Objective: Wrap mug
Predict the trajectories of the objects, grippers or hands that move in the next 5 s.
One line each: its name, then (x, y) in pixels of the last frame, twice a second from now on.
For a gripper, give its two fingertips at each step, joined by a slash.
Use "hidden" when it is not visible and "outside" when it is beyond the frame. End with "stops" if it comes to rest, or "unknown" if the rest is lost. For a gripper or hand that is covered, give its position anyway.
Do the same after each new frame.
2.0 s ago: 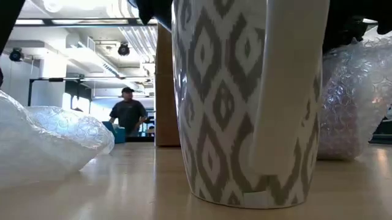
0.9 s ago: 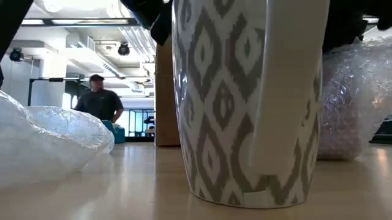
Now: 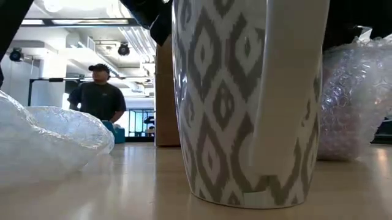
bubble-wrapped red mug: (336, 102) (336, 102) (333, 101) (330, 100) (330, 100) (331, 100) (324, 100) (314, 100) (316, 100) stops
left gripper: (269, 89)/(260, 92) (269, 89)/(260, 92) (269, 89)/(260, 92) (269, 90)/(260, 93) (269, 90)/(260, 93) (269, 90)/(260, 93) (267, 81)/(258, 85) (264, 68)/(255, 73) (265, 71)/(256, 76) stops
right gripper: (312, 70)/(325, 67) (297, 67)/(309, 64) (307, 55)/(332, 50) (309, 70)/(323, 67) (304, 71)/(317, 68) (300, 71)/(313, 67) (304, 76)/(318, 71) (304, 76)/(316, 73) (299, 76)/(311, 73) (294, 76)/(306, 73) (288, 64)/(300, 61)

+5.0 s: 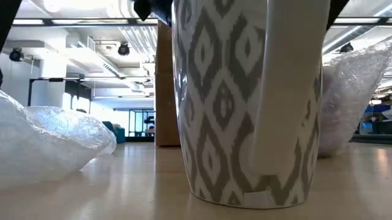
bubble-wrapped red mug: (319, 100) (307, 101) (289, 101) hidden hidden hidden hidden hidden hidden hidden hidden
cardboard box: (209, 83) (209, 83) (209, 83) (209, 83) (209, 83) (209, 83) (209, 83) (208, 83) (206, 82) (193, 75) (184, 77)
left gripper: (266, 73)/(257, 78) (266, 73)/(257, 78) (261, 73)/(252, 78) (258, 76)/(249, 81) (233, 103)/(224, 105) (226, 110)/(217, 112) (246, 81)/(237, 84) (243, 58)/(235, 63) (221, 54)/(214, 57) (196, 49)/(190, 52) (190, 45)/(183, 48)
right gripper: (288, 64)/(300, 61) (300, 82)/(312, 79) (275, 72)/(287, 69) (274, 82)/(287, 79) (278, 117)/(288, 113) (277, 125)/(287, 121) (277, 123)/(286, 119) (276, 123)/(285, 119) (276, 125)/(285, 120) (279, 133)/(288, 128) (275, 133)/(284, 128)

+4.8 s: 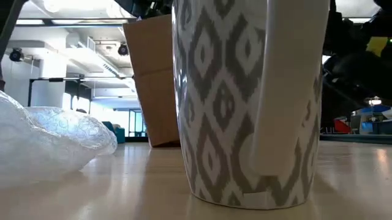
grey and white patterned mug: (249, 95) (249, 95) (249, 95) (249, 95) (249, 95) (243, 92) (233, 89) stops
bubble wrap sheet: (40, 139) (40, 139) (40, 139) (40, 139) (40, 139) (43, 138) (44, 134) (32, 124) (64, 98) (86, 128) (97, 146)
cardboard box: (190, 75) (174, 80) (168, 82) stops
left gripper: (193, 49)/(187, 52) (186, 38)/(178, 41) outside outside (21, 119)/(40, 110) (49, 127)/(61, 120) (78, 136)/(85, 130) (86, 125)/(92, 119) (86, 116)/(91, 111) (90, 125)/(93, 120) (92, 132)/(94, 127)
right gripper: (276, 133)/(285, 128) (273, 133)/(283, 128) (273, 133)/(282, 128) (273, 133)/(282, 128) (255, 98)/(270, 95) (188, 108)/(205, 110) (112, 137)/(130, 148) (64, 144)/(85, 153) (126, 92)/(138, 98) (154, 107)/(164, 111) (176, 117)/(186, 120)

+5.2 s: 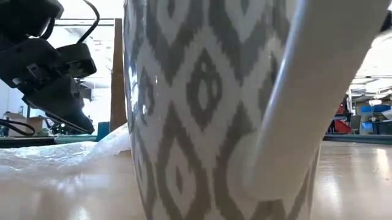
grey and white patterned mug: (235, 89) (235, 89) (238, 89) (243, 89) (246, 89) stops
bubble wrap sheet: (98, 150) (113, 137) (113, 95) (129, 152) (152, 159) (187, 152) (196, 149) (189, 153) (192, 153) (188, 150) (182, 146)
left gripper: (91, 134)/(94, 129) (92, 132)/(96, 127) (93, 132)/(96, 127) (93, 133)/(97, 128) (91, 135)/(94, 130) (86, 131)/(95, 126) (76, 108)/(109, 103) (92, 120)/(119, 115) (70, 154)/(82, 151) (56, 153)/(65, 149) (43, 159)/(55, 154)
right gripper: (184, 119)/(193, 122) (214, 104)/(224, 107) (178, 55)/(187, 58) (244, 114)/(253, 117) (284, 126)/(293, 129) (322, 111)/(331, 114) (328, 95)/(338, 98) (315, 109)/(329, 109) (330, 116)/(345, 114) (313, 119)/(325, 119) (299, 128)/(311, 128)

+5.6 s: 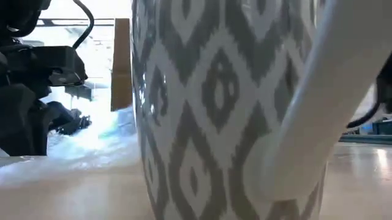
grey and white patterned mug: (248, 89) (248, 89) (248, 89) (248, 89) (248, 89) (252, 89) (256, 89) (267, 92) (266, 89) (243, 84) (217, 79)
bubble wrap sheet: (175, 142) (182, 135) (189, 135) (196, 144) (196, 142) (196, 143) (196, 144) (196, 139) (196, 140) (196, 144) (196, 148)
left gripper: (28, 166)/(44, 160) (29, 154)/(46, 147) (28, 143)/(46, 136) (26, 133)/(40, 128) (80, 81)/(105, 64) (80, 84)/(107, 65) (81, 86)/(109, 67) (81, 87)/(109, 66) (81, 87)/(108, 65) (79, 88)/(106, 70) (77, 90)/(103, 75)
right gripper: (282, 137)/(294, 137) (293, 116)/(305, 116) (300, 93)/(314, 93) (300, 67)/(318, 67) (269, 12)/(294, 12) outside outside outside outside outside outside

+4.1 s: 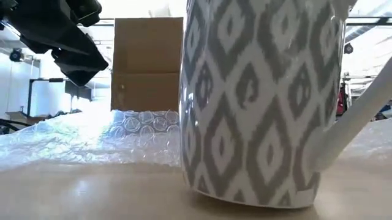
grey and white patterned mug: (265, 89) (238, 83) (212, 78) (221, 86) (223, 99) (219, 105) stops
bubble wrap sheet: (196, 140) (196, 145) (196, 149) (196, 151) (196, 153) (196, 153) (196, 153) (196, 152) (201, 142) (202, 128) (199, 122)
left gripper: (81, 87)/(108, 65) (79, 89)/(106, 71) (76, 91)/(103, 76) (76, 91)/(102, 77) (76, 91)/(103, 74) (77, 90)/(104, 73) (77, 90)/(104, 72) (82, 88)/(113, 71) (99, 93)/(138, 78) (120, 81)/(168, 71) (130, 62)/(181, 57)
right gripper: outside outside (207, 35)/(212, 31) (220, 52)/(225, 48) (221, 70)/(226, 65) (242, 68)/(250, 64) (323, 76)/(341, 77) (371, 115)/(387, 112) (328, 103)/(337, 98) (258, 50)/(267, 53) (236, 40)/(245, 44)

